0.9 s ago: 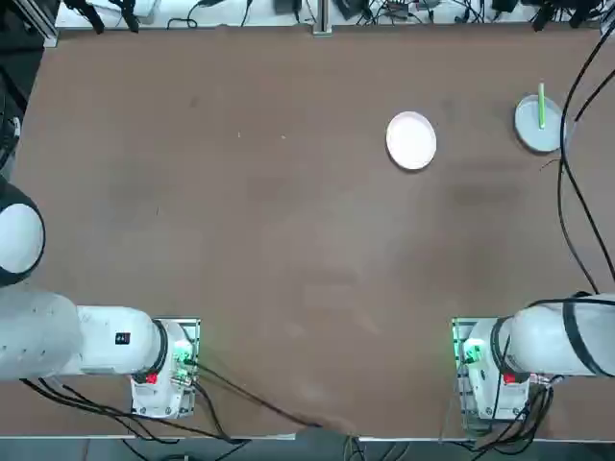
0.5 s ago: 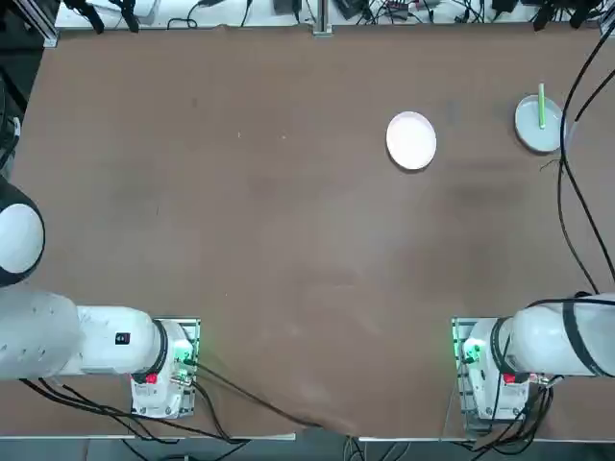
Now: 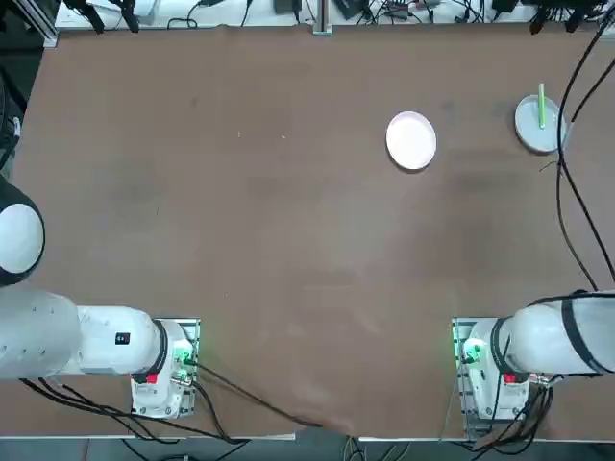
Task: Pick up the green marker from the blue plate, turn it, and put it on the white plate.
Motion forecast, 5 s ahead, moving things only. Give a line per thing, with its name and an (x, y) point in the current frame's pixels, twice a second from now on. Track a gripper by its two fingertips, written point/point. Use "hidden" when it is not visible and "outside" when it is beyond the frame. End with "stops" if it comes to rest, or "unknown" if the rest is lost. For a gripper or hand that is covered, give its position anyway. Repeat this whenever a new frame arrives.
green marker: (541, 106) (541, 106) (541, 106) (541, 106) (541, 106) (541, 106) (541, 106) (541, 106) (531, 87) (521, 69) (490, 67)
right gripper: (533, 34)/(569, 32) (544, 50)/(576, 49) (547, 76)/(575, 75) (541, 94)/(565, 92) (534, 103)/(556, 101) (529, 109)/(550, 109) (532, 111)/(547, 110) (535, 112)/(545, 111) (524, 94)/(534, 94) (513, 75)/(523, 76) (482, 74)/(492, 77)

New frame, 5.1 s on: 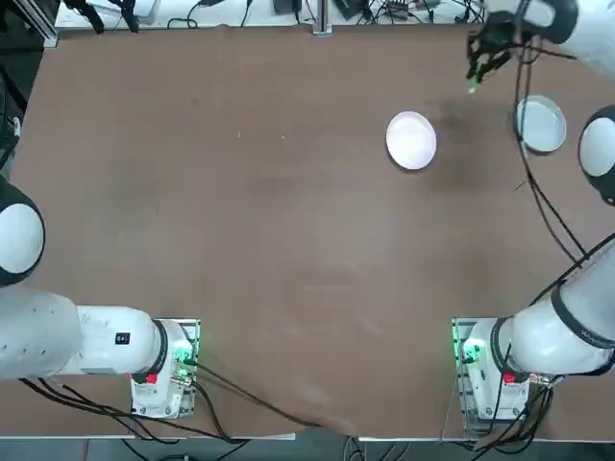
green marker: (478, 71) (437, 97) (425, 109) (416, 123) (411, 133) (410, 138) stops
right gripper: (469, 78)/(479, 82) (430, 101)/(436, 108) (416, 112)/(422, 120) (409, 126)/(414, 134) (405, 134)/(409, 143) (404, 134)/(410, 147) (406, 119)/(417, 138) (422, 86)/(439, 106) (459, 53)/(483, 69) (493, 34)/(522, 43) (512, 20)/(544, 23)

